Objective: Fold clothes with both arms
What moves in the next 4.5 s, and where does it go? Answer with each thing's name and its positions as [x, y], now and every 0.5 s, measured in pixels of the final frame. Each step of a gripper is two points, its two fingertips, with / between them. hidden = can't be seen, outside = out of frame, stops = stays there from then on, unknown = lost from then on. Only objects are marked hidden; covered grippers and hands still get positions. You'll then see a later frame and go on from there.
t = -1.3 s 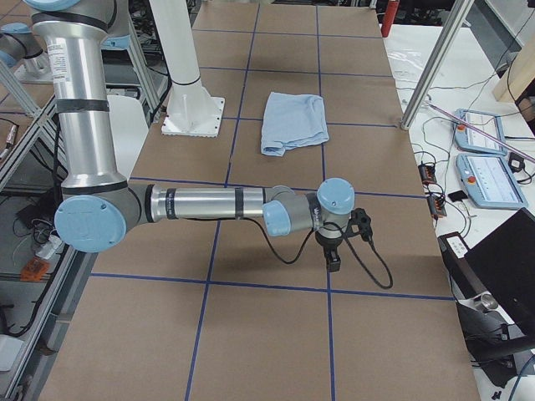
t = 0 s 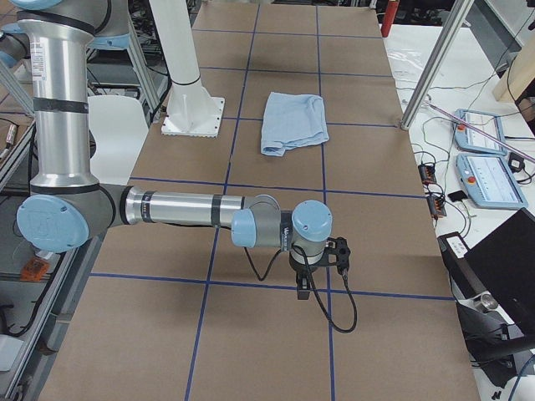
robot's right gripper: [300, 263]/[301, 293] [292, 260]/[289, 292] [286, 261]/[283, 292] [291, 250]/[287, 280] stops

